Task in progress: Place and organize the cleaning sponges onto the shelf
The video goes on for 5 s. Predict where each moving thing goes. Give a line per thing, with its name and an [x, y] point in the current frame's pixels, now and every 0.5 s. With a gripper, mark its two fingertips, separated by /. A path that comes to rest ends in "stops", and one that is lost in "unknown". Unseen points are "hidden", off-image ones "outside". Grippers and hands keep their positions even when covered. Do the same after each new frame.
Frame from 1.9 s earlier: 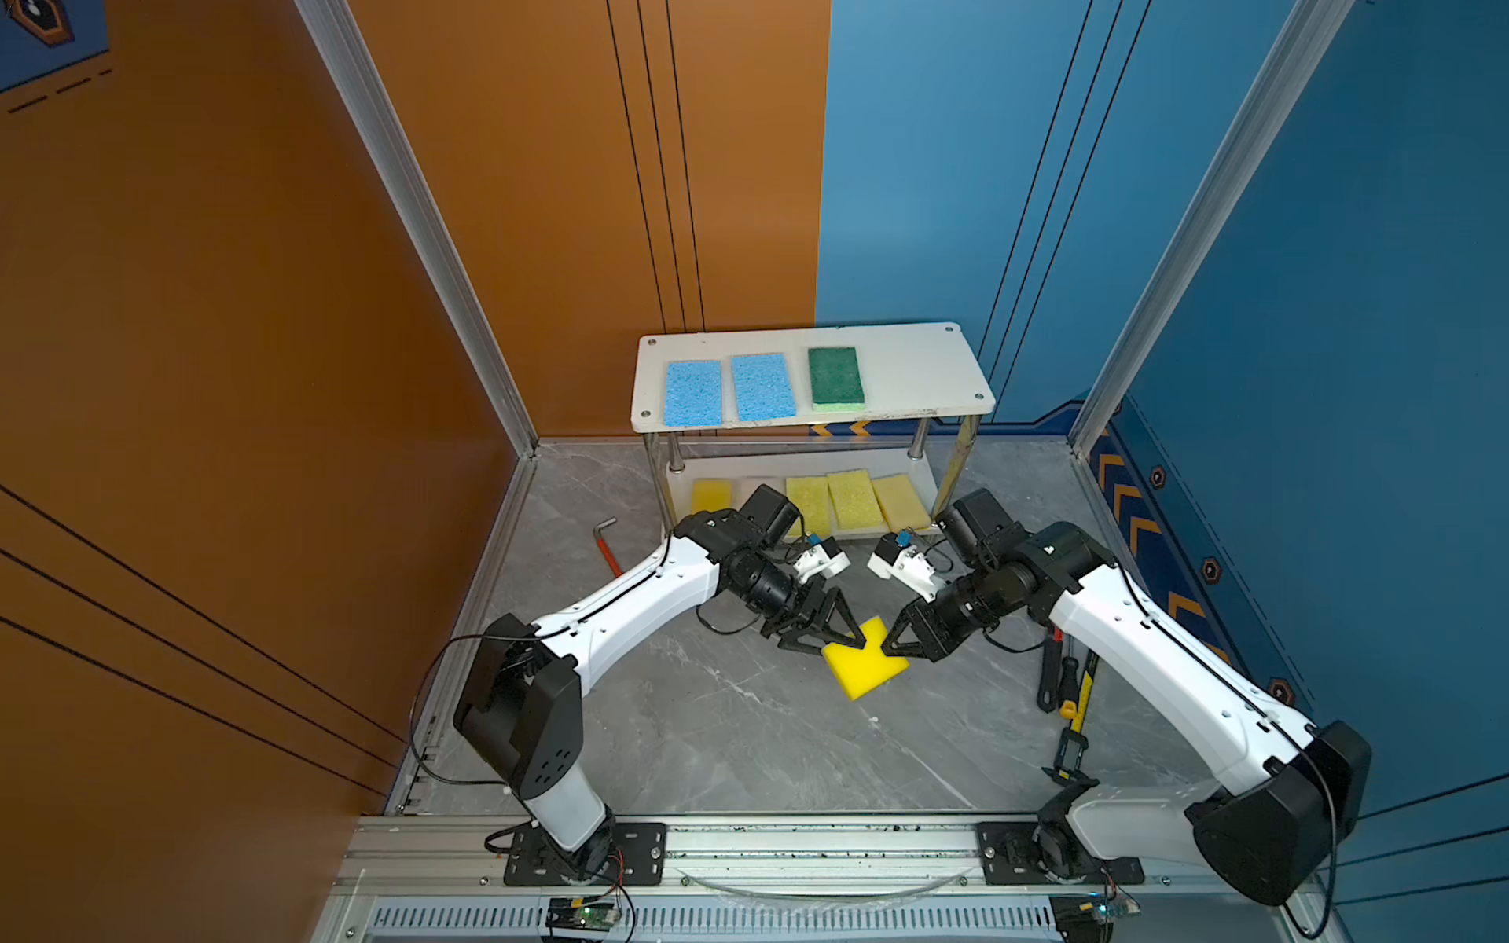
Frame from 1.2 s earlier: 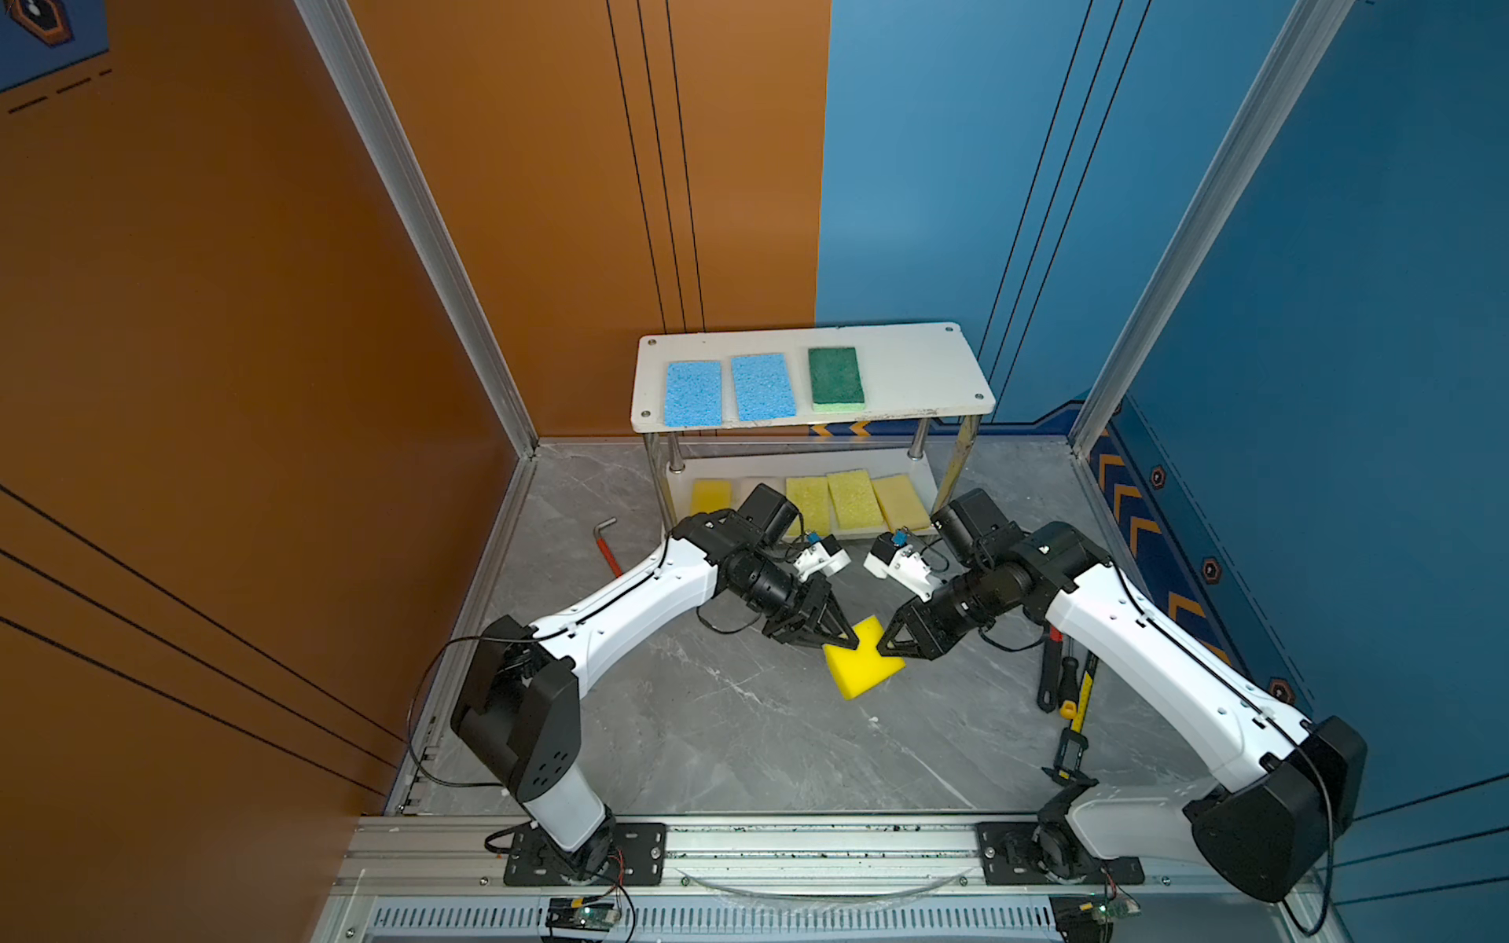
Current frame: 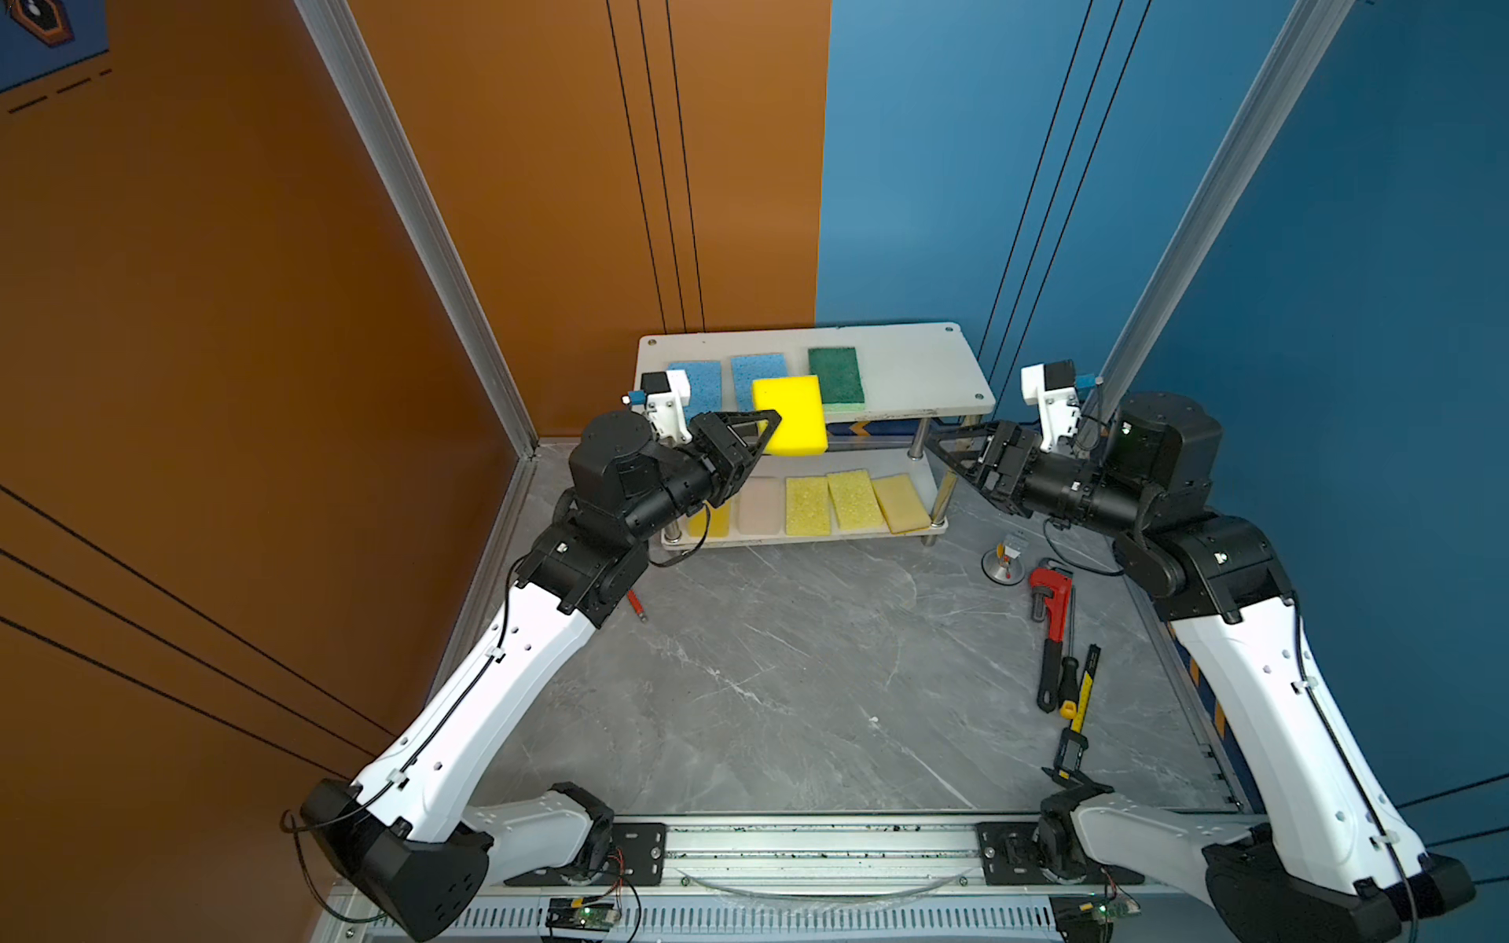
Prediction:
bright yellow sponge: [790, 415] [792, 404] [791, 395] [795, 400] [814, 393] [897, 368] [927, 358] [912, 363] [905, 361] [905, 372] [905, 376]
robot's left gripper: [774, 423]/[778, 414] [778, 415]/[779, 405] [781, 408]/[782, 398] [784, 414]/[785, 403] [773, 439]/[778, 389] [708, 495]/[732, 449] [662, 558]/[695, 512] [668, 579]/[702, 532] [674, 608]/[710, 560] stops
robot's right gripper: [926, 439]/[946, 458] [824, 432]/[847, 447] [809, 409]/[825, 424] [811, 409]/[819, 417] [825, 400]/[831, 408] [945, 353]/[949, 362] [940, 367]/[943, 377] [926, 366]/[931, 376] [918, 363]/[923, 372] [915, 374]/[922, 383] [914, 379]/[922, 387]

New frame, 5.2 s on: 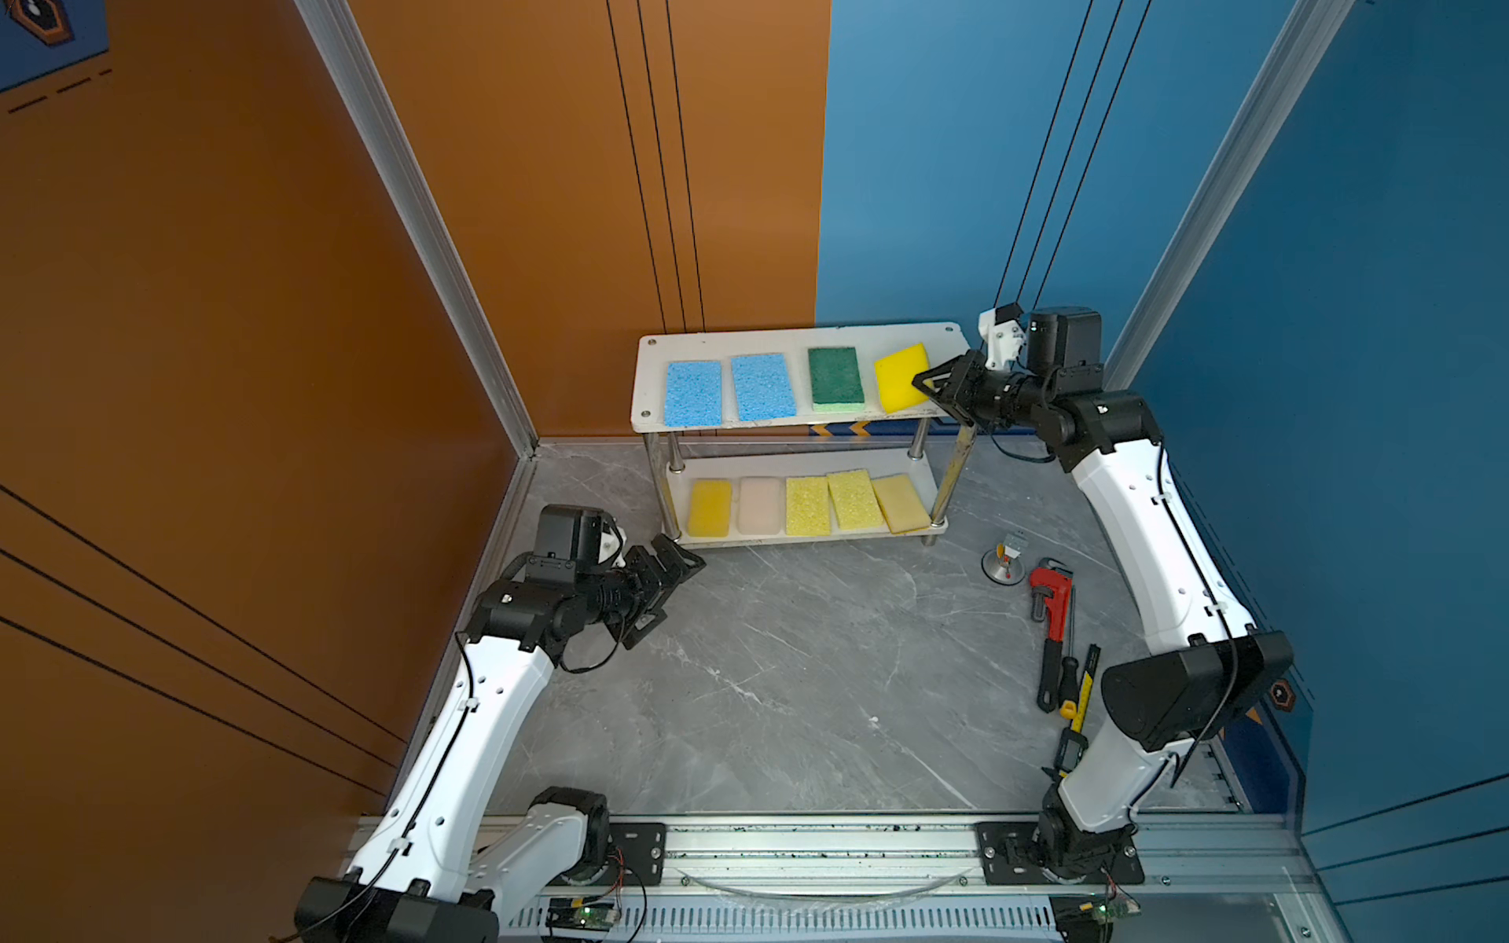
robot's right gripper: [915, 380]/[923, 387] [920, 369]/[928, 376] [924, 351]/[932, 357] [909, 364]/[917, 370] [908, 367]/[917, 373] [906, 372]/[916, 379] [902, 371]/[918, 382] stops

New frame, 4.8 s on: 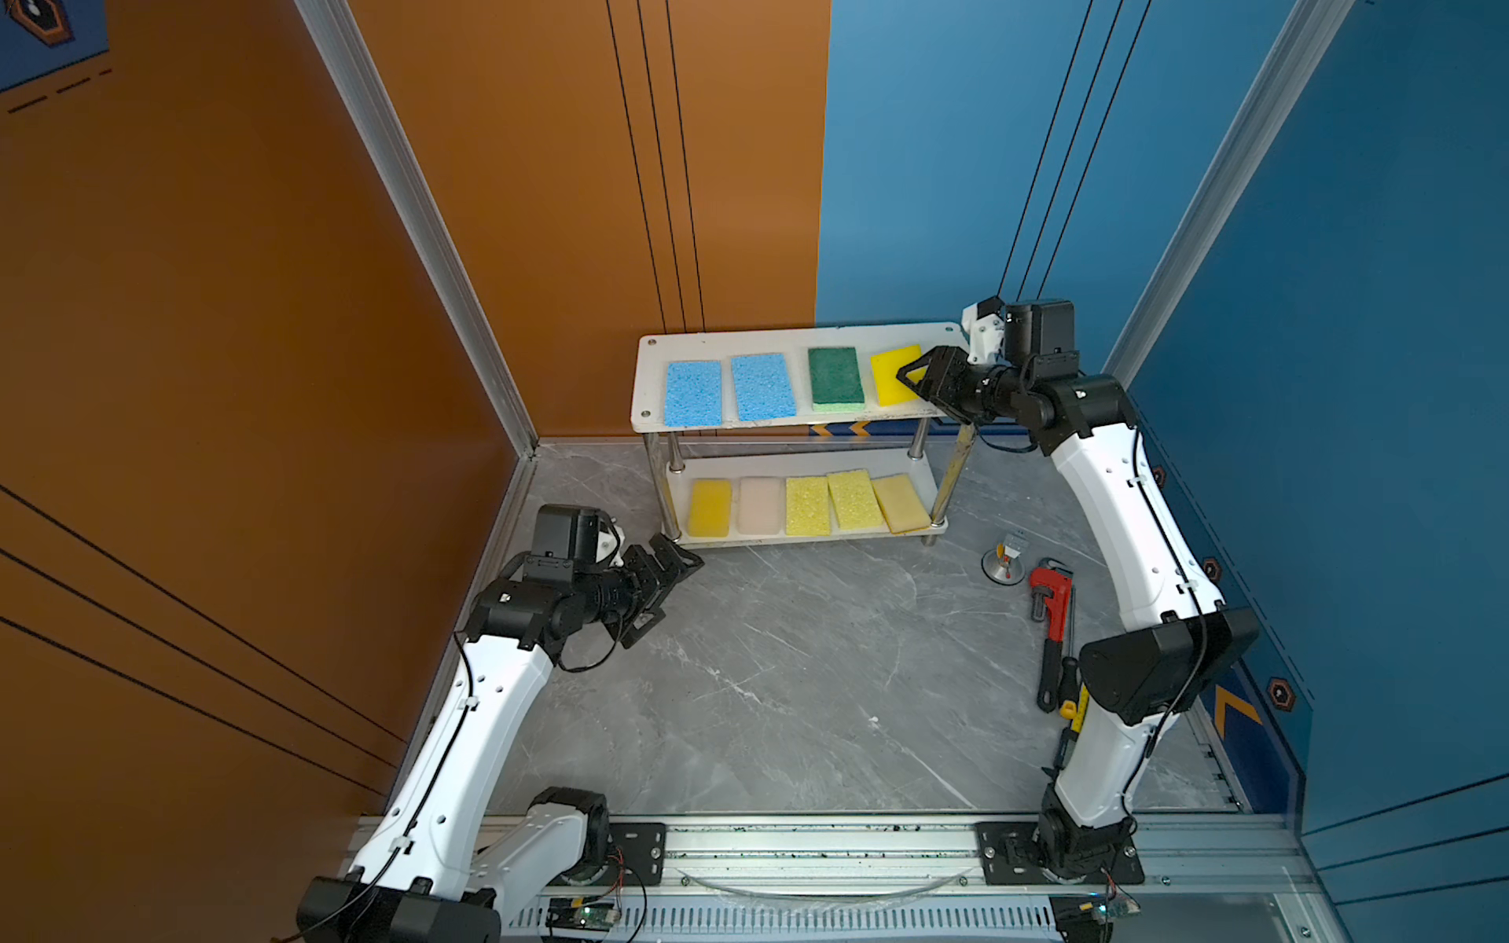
robot's left gripper: [665, 608]/[700, 560] [665, 608]/[700, 560] [665, 608]/[700, 560] [665, 608]/[701, 560] [666, 608]/[701, 561] [665, 607]/[700, 560] [660, 590]/[696, 546] [642, 587]/[678, 543] [624, 594]/[660, 548] stops
robot's right gripper: [899, 373]/[922, 389] [899, 373]/[925, 389] [899, 374]/[928, 391] [890, 379]/[924, 392] [896, 375]/[937, 387] [894, 340]/[928, 353] [819, 385]/[833, 389] [708, 462]/[723, 462] [699, 471]/[709, 470] [709, 446]/[712, 446] [708, 430]/[710, 430]

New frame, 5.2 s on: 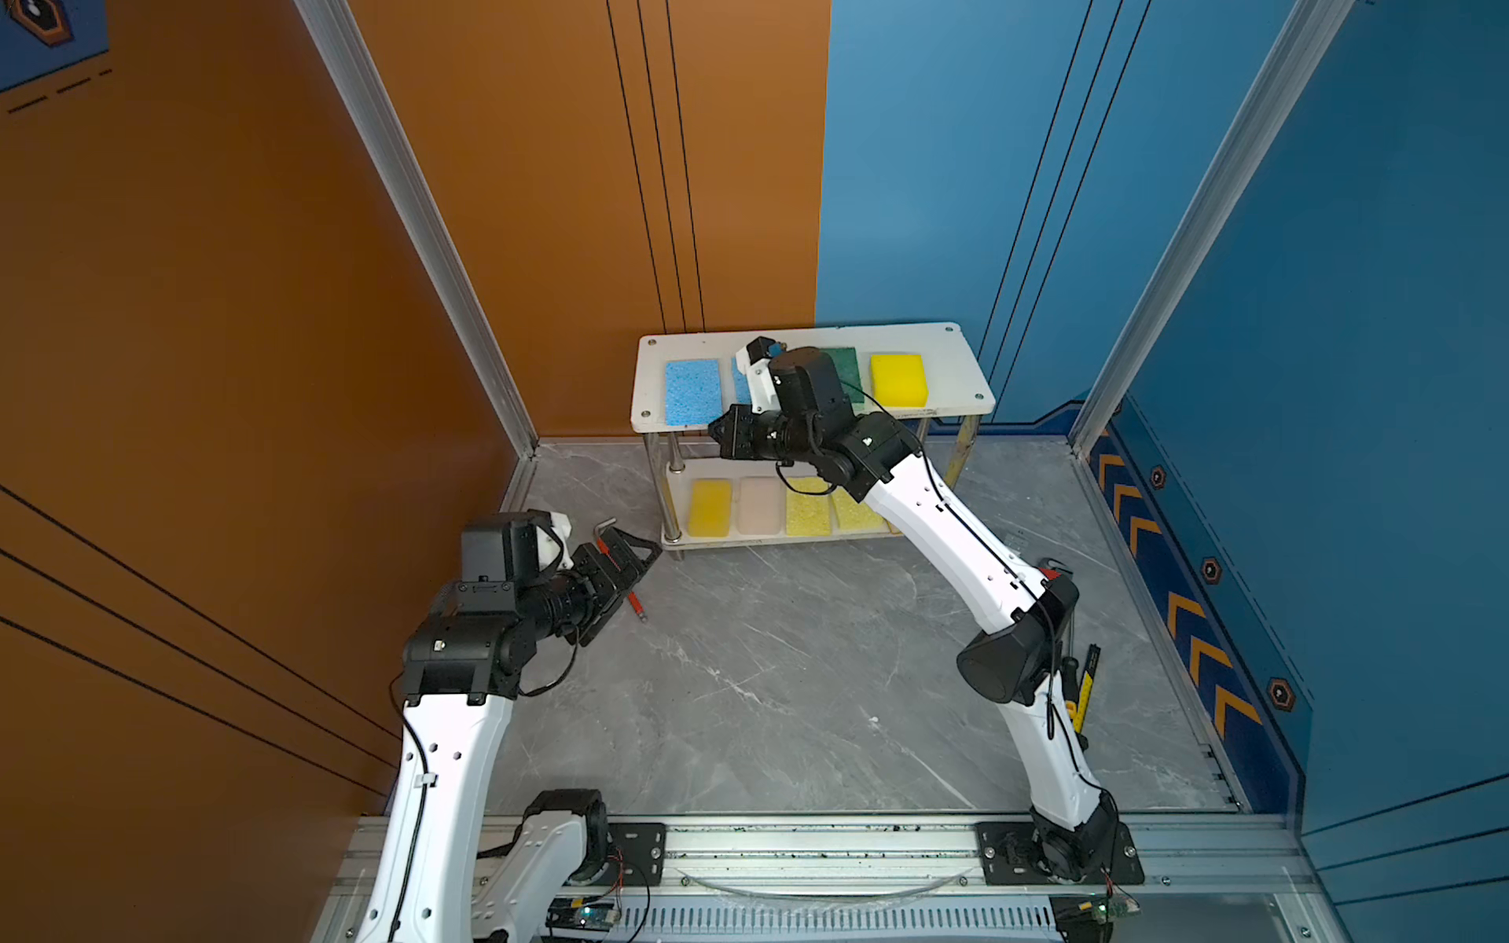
robot's left gripper: [621, 594]/[657, 548] [621, 594]/[658, 548] [621, 594]/[658, 548] [619, 585]/[655, 539] [604, 559]/[643, 515] [577, 544]/[620, 500] [547, 526]/[596, 485] [514, 518]/[573, 484] [507, 531]/[573, 504] [523, 562]/[589, 544] [532, 576]/[597, 559]
robot's right gripper: [710, 429]/[711, 429] [708, 427]/[710, 427] [693, 435]/[701, 436] [727, 383]/[753, 386] [843, 335]/[887, 349] [965, 333]/[1011, 357] [1036, 360]/[1089, 392] [1080, 385]/[1141, 423] [1090, 428]/[1156, 462] [1073, 476]/[1141, 503] [1041, 523]/[1105, 544]

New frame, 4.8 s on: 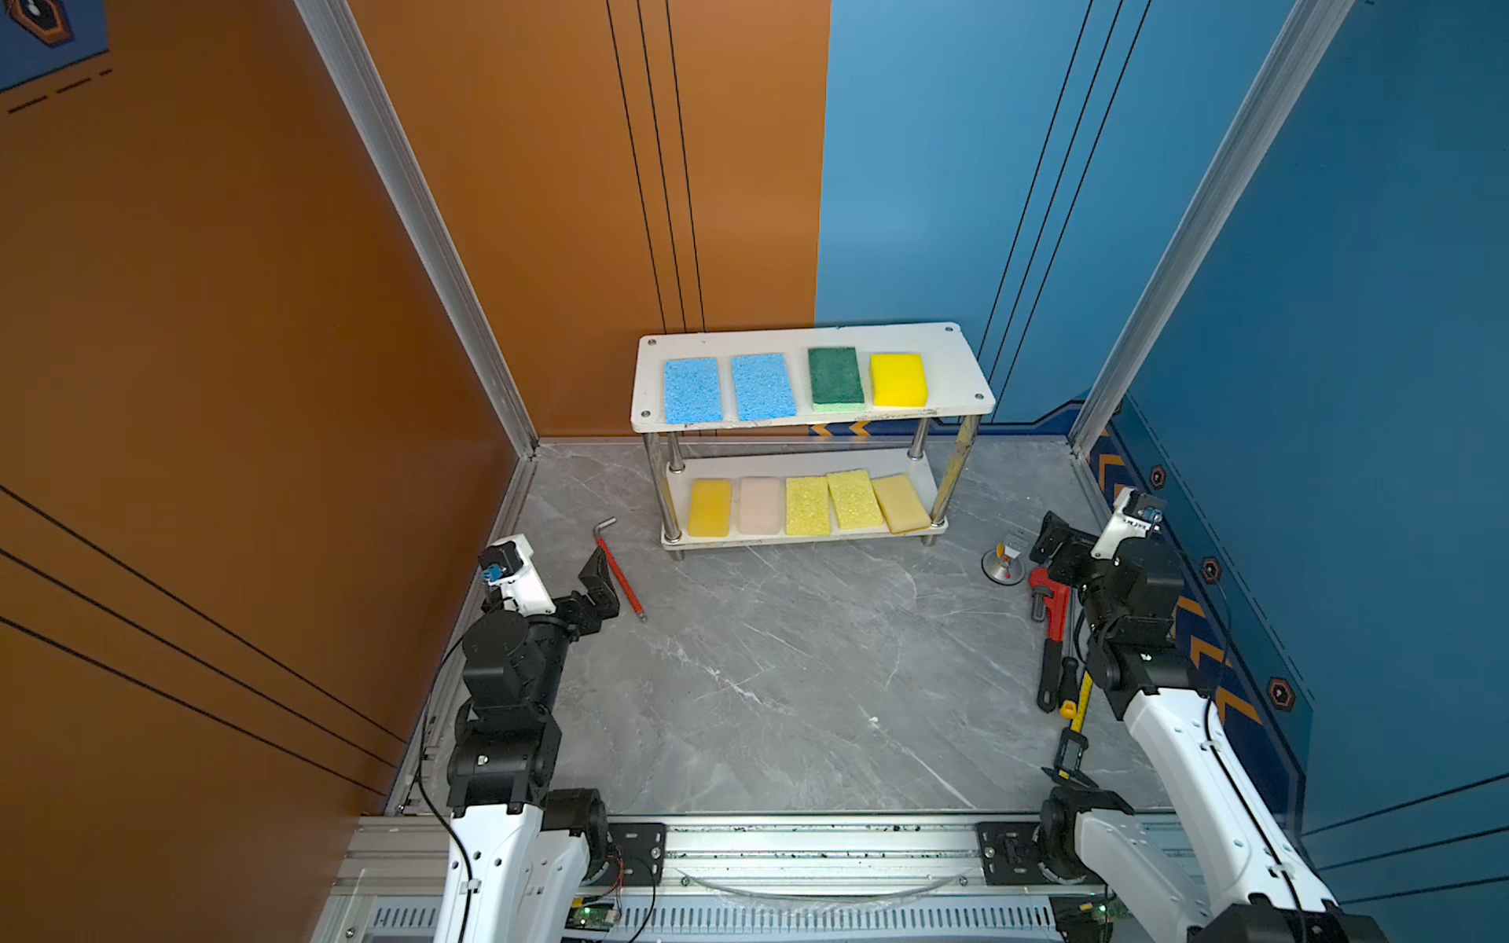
robot's left gripper: [532, 568]/[598, 553] [527, 588]/[593, 568] [524, 596]/[588, 574] [530, 587]/[592, 570] [544, 585]/[602, 570] [550, 578]/[608, 565] [587, 569]/[642, 566] stops
robot's right gripper: [1049, 515]/[1114, 537] [1028, 535]/[1089, 554] [1008, 548]/[1065, 564] [1000, 552]/[1056, 567] [994, 554]/[1049, 568] [992, 546]/[1047, 559] [986, 548]/[1040, 559] [978, 548]/[1033, 556] [966, 567]/[1022, 570] [968, 576]/[1025, 576] [977, 553]/[1036, 558]

